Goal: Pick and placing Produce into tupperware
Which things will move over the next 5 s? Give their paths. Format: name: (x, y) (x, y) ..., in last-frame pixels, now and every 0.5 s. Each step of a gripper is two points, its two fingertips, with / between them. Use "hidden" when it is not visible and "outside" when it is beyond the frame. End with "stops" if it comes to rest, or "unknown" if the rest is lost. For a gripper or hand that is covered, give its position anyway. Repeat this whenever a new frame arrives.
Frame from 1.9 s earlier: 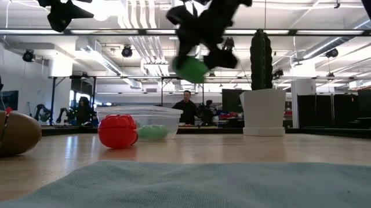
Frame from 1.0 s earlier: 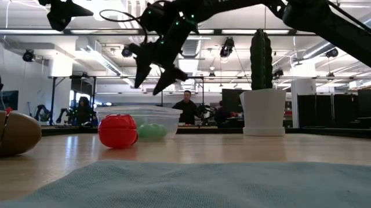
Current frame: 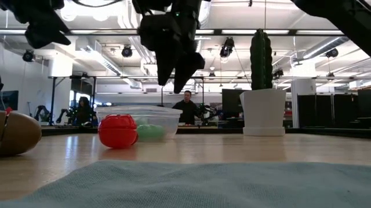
red toy tomato: (118, 131) (118, 131) (117, 131) (117, 131) (115, 131) (114, 131) (112, 131) stops
robot's left gripper: (70, 46)/(69, 36) (64, 42)/(61, 32) (64, 42)/(62, 32) (65, 44)/(63, 34) (65, 44)/(63, 34) (65, 44)/(63, 34) (66, 44)/(64, 35) (67, 45)/(66, 36) stops
robot's right gripper: (163, 85)/(176, 93) (147, 91)/(162, 103) (147, 119)/(162, 126) (126, 112)/(142, 122) (126, 111)/(131, 117) (146, 122)/(141, 119) (134, 124)/(125, 118) (134, 131)/(126, 124) (130, 131)/(123, 124) (128, 140)/(122, 133) (136, 143)/(132, 139)

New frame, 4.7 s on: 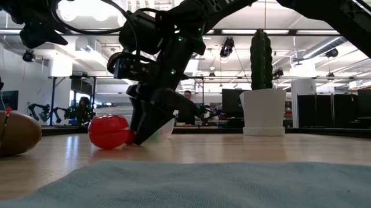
small red toy strawberry: (128, 137) hidden hidden hidden hidden hidden hidden (133, 92) (141, 102) (154, 118) (164, 131)
robot's right gripper: (136, 143)/(130, 138) (135, 142)/(132, 139) (130, 139)/(128, 136) (123, 136)/(120, 131) (121, 136)/(119, 132) (122, 139)/(120, 136) (122, 137)/(122, 136) (118, 89)/(120, 89) (139, 98)/(145, 98) (137, 83)/(138, 85) (114, 93)/(123, 98)

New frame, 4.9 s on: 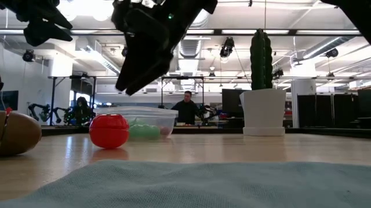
red toy tomato: (109, 131) (109, 131) (109, 131) (106, 128) (108, 111) (137, 85) (145, 98) (154, 110) (161, 121) stops
robot's left gripper: (72, 41)/(72, 32) (71, 42)/(71, 33) (71, 42)/(70, 33) (71, 42)/(70, 33) (71, 42)/(71, 33) (71, 42)/(71, 33) (71, 42)/(71, 33) (67, 40)/(65, 30) (60, 48)/(54, 34) (47, 57)/(38, 40) (44, 78)/(45, 64)
robot's right gripper: (120, 87)/(128, 92) (99, 111)/(113, 115) (95, 138)/(112, 136) (98, 137)/(112, 136) (85, 104)/(101, 109) (130, 90)/(144, 93) (136, 101)/(151, 101) (118, 91)/(121, 93) (142, 41)/(152, 50) (189, 1)/(201, 8) (216, 11)/(223, 11)

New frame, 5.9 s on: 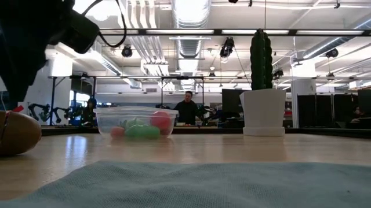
brown toy potato: (10, 133) (12, 134) (14, 134) (14, 134) (15, 134) (37, 116) (93, 71) (118, 88) (121, 110) (115, 127) (115, 127)
robot's left gripper: (26, 95)/(32, 78) outside outside (20, 136)/(26, 134) (8, 138)/(11, 136) (8, 135)/(9, 132) (86, 78)/(97, 71) (121, 85)/(130, 82) (123, 97)/(131, 97) (127, 70)/(136, 61) outside
robot's right gripper: (229, 3)/(232, 4) (231, 9)/(233, 8) (230, 9)/(232, 8) (229, 8)/(231, 8) (228, 8)/(231, 8) (228, 8)/(230, 8) (228, 8)/(230, 8) (229, 7)/(233, 9) (229, 5)/(234, 8) (228, 4)/(233, 7) outside

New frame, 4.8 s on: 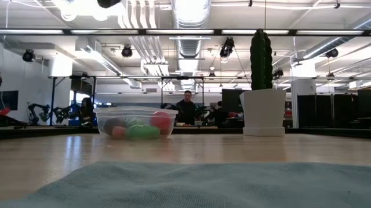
robot's left gripper: outside outside outside outside outside outside outside (73, 3)/outside stops
robot's right gripper: outside outside outside outside outside/(296, 16) (316, 16)/(294, 46) (315, 32)/(294, 59) stops

